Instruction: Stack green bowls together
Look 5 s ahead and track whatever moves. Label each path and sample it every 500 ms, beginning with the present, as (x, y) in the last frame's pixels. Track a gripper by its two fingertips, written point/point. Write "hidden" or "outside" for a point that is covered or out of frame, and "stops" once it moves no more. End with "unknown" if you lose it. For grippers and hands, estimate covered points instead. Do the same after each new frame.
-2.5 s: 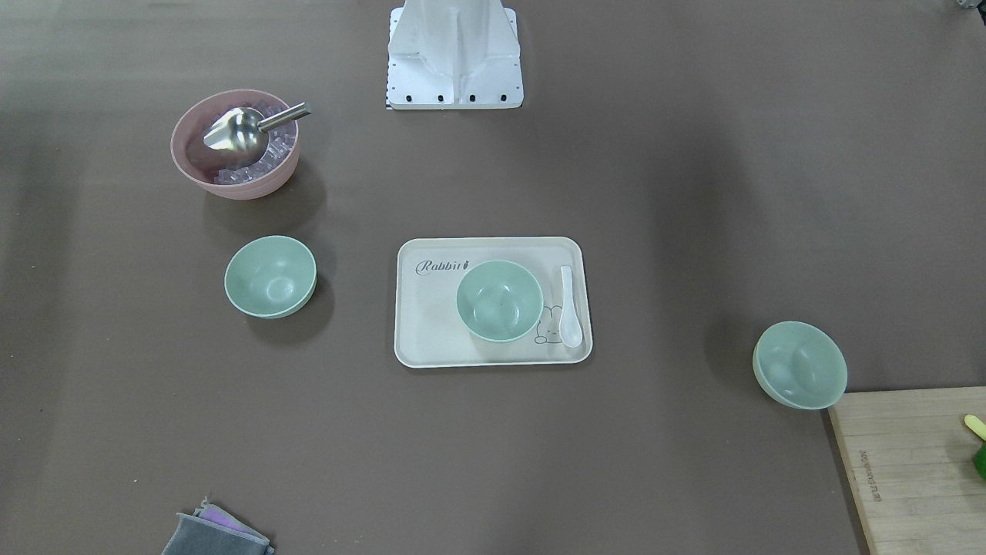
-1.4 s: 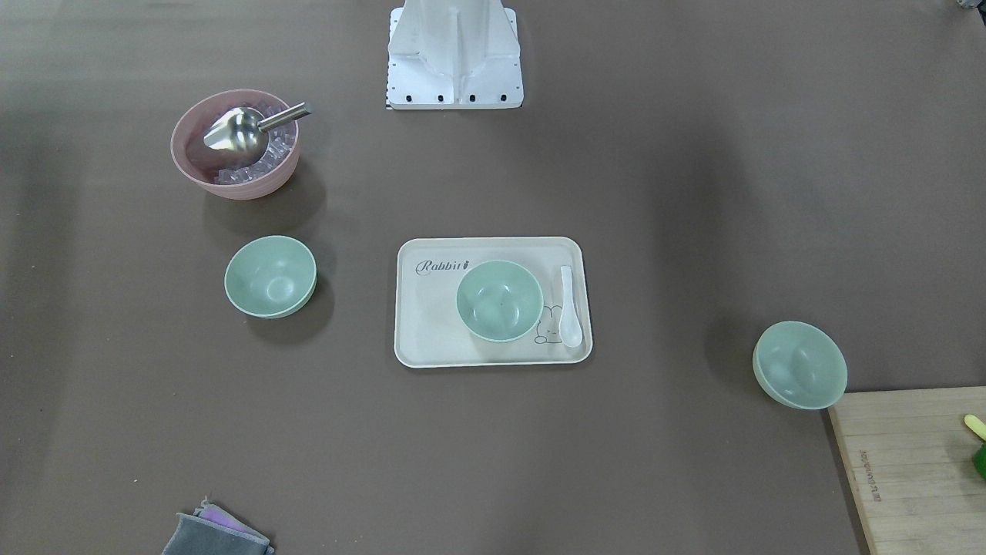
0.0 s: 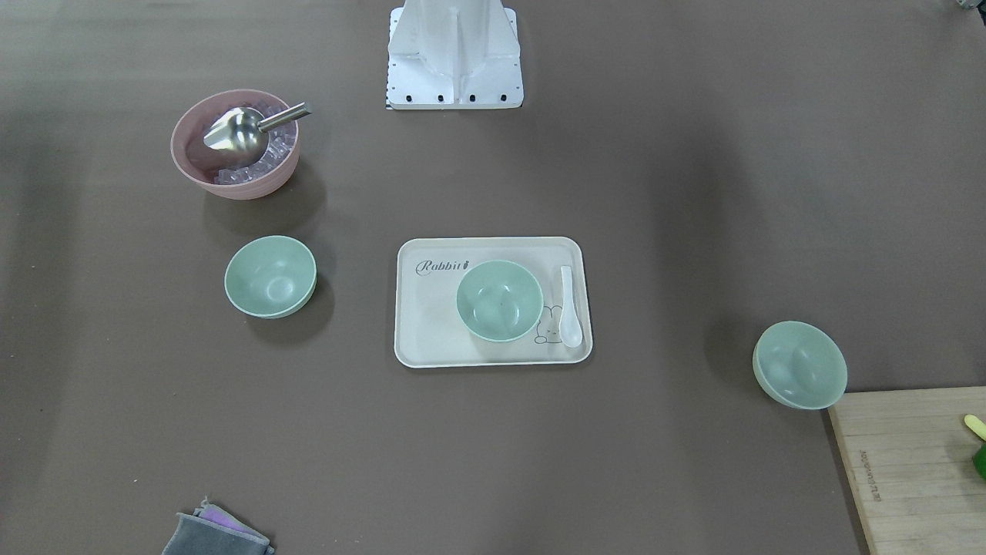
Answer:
robot's left gripper: outside outside outside outside outside outside outside outside/(954, 300) (922, 324)/(866, 324) (883, 343)/(833, 341) (867, 354)/(831, 353)
robot's right gripper: outside outside outside outside outside outside outside outside (22, 296)/outside (71, 304)/(5, 304) (84, 303)/(18, 304)

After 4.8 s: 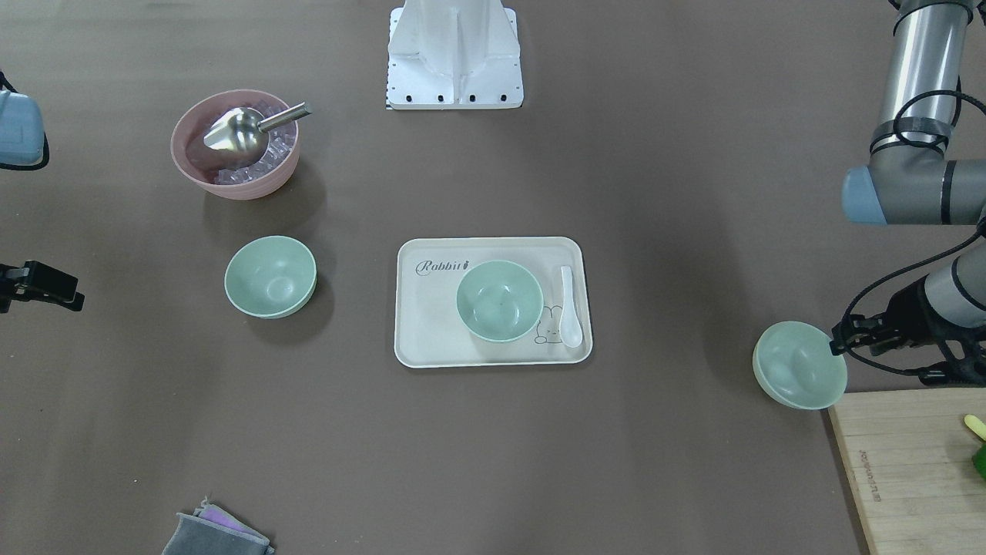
green bowl: (800, 365) (800, 365) (800, 365) (800, 365) (800, 365) (798, 368) (797, 371) (782, 375) (749, 379) (717, 384) (715, 384)
robot's left gripper: (870, 351)/(833, 350) (865, 355)/(830, 354) (860, 360)/(830, 359) (855, 360)/(833, 359) (852, 362)/(830, 361) (847, 364)/(832, 363) (838, 368)/(836, 368) (833, 373)/(831, 373) (778, 374)/(776, 374) (760, 375)/(758, 375) (758, 375)/(756, 375)
robot's right gripper: (80, 304)/(14, 304) (87, 303)/(21, 304) (89, 304)/(23, 305) (89, 303)/(23, 305) (89, 303)/(22, 305) (88, 303)/(22, 304) (88, 301)/(22, 303) (116, 301)/(50, 304) (213, 299)/(150, 304) (255, 289)/(197, 293) (256, 285)/(215, 288)

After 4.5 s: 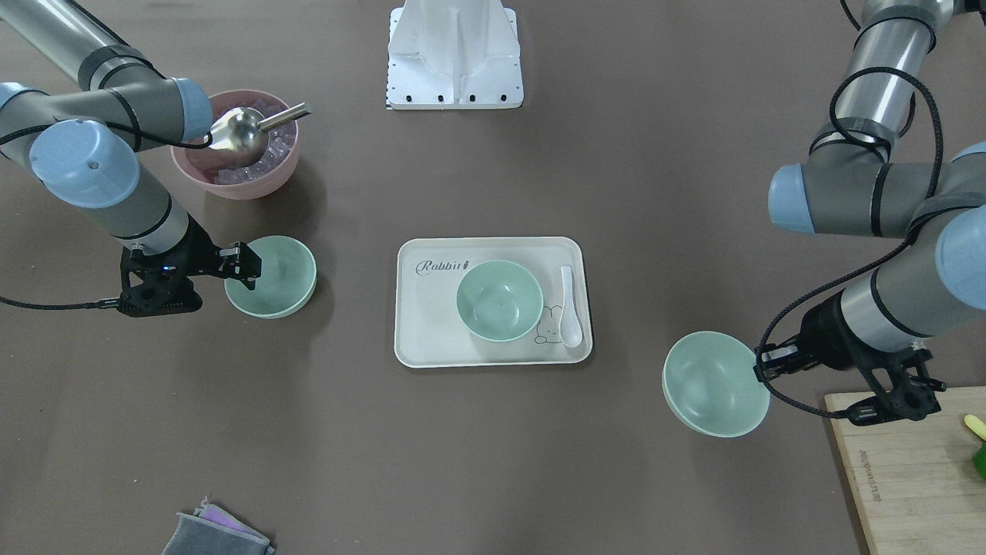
green bowl: (716, 384) (715, 384) (713, 384) (712, 384) (658, 365) (604, 347) (552, 325) (508, 306) (505, 300) (502, 296) (498, 294)
green bowl: (270, 277) (273, 277) (276, 276) (279, 276) (284, 278) (290, 279) stops
robot's left gripper: (760, 375)/(758, 375) (758, 375)/(756, 375) (758, 375)/(756, 376) (756, 375)/(754, 375) (728, 367)/(726, 367) (645, 337)/(643, 338) (572, 310)/(570, 310) (548, 295)/(546, 295) (543, 289)/(541, 289) stops
robot's right gripper: (256, 289)/(197, 293) (255, 285)/(215, 288) (238, 287)/(234, 287) (244, 284)/(241, 284) (247, 284)/(244, 284) (251, 287)/(248, 287) stops

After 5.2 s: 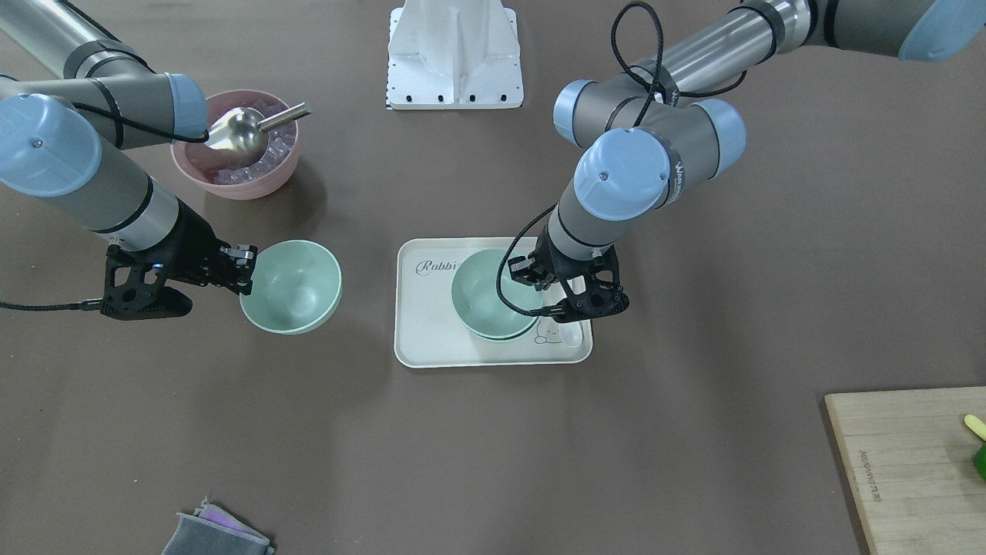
robot's left gripper: (540, 284)/(538, 284) (544, 285)/(542, 285) (547, 288)/(545, 288) (545, 289)/(543, 290) (545, 289)/(543, 290) (547, 290)/(545, 290) (546, 291)/(544, 291) (546, 292)/(544, 292) (545, 295)/(543, 296) (550, 294)/(531, 296) (580, 292)/(524, 298)

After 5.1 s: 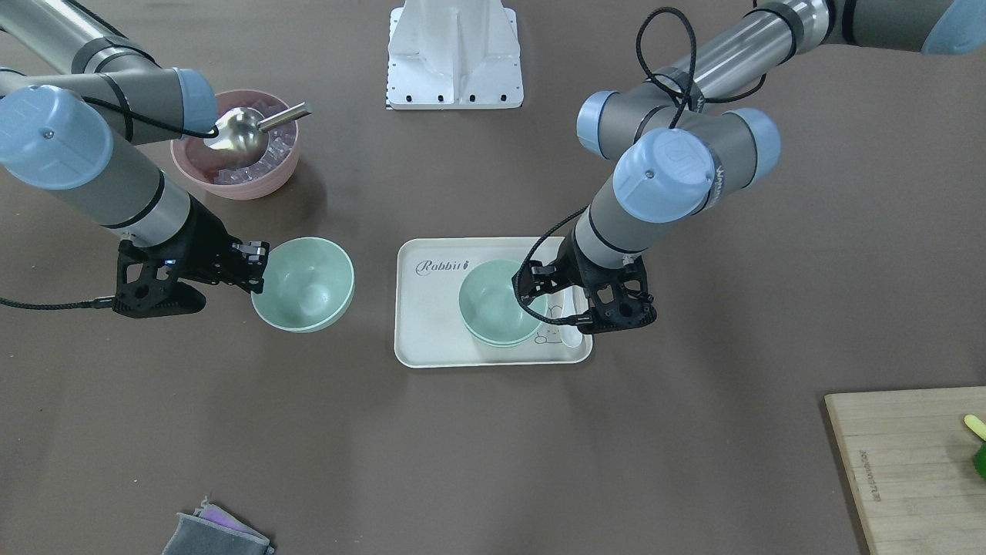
green bowl: (302, 285) (353, 289) (426, 293) (474, 276) (487, 276) (498, 276) (500, 281) (503, 285) stops
robot's left gripper: (583, 292)/(526, 298) (634, 283)/(577, 287) (695, 271)/(637, 271) (703, 269)/(645, 269) stops
robot's right gripper: (262, 292)/(260, 292) (307, 298)/(304, 299) (382, 302)/(378, 302) (429, 285)/(426, 286) (441, 283)/(438, 283) (455, 285)/(452, 285) (460, 291)/(457, 292) (463, 297)/(461, 297) stops

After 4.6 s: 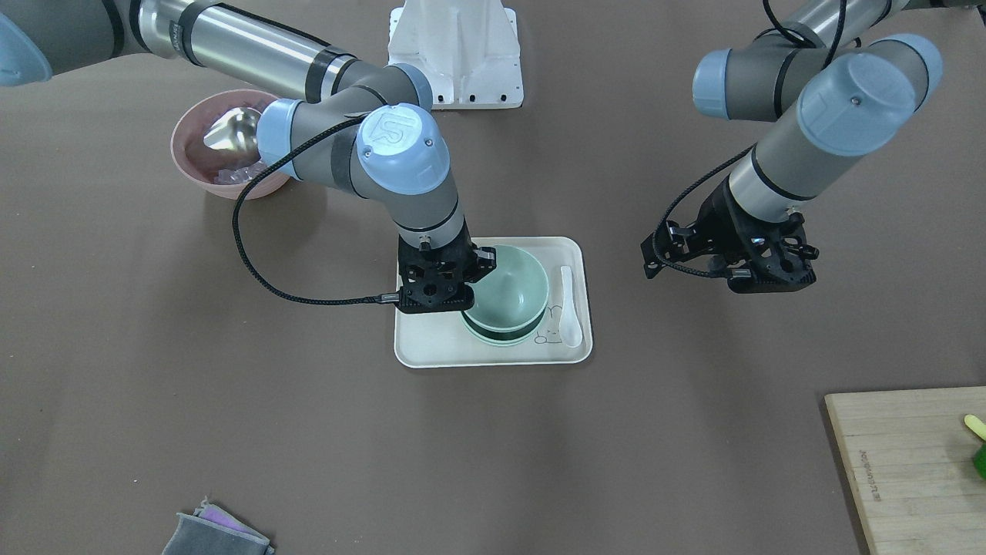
robot's left gripper: (707, 272)/(649, 272) (707, 272)/(649, 273) (707, 272)/(649, 273) (706, 272)/(648, 273) (707, 273)/(649, 275) (706, 274)/(649, 275) (706, 274)/(649, 275) (706, 274)/(649, 275) (706, 274)/(649, 275) (707, 274)/(649, 275) (730, 277)/(672, 280)
robot's right gripper: (465, 299)/(462, 299) (464, 300)/(461, 300) (466, 301)/(463, 301) (464, 304)/(461, 304) (464, 307)/(461, 307) (465, 307)/(462, 307) (466, 306)/(463, 306) (465, 306)/(463, 306) (468, 306)/(465, 306) (490, 303)/(444, 305) (468, 305)/(405, 309)

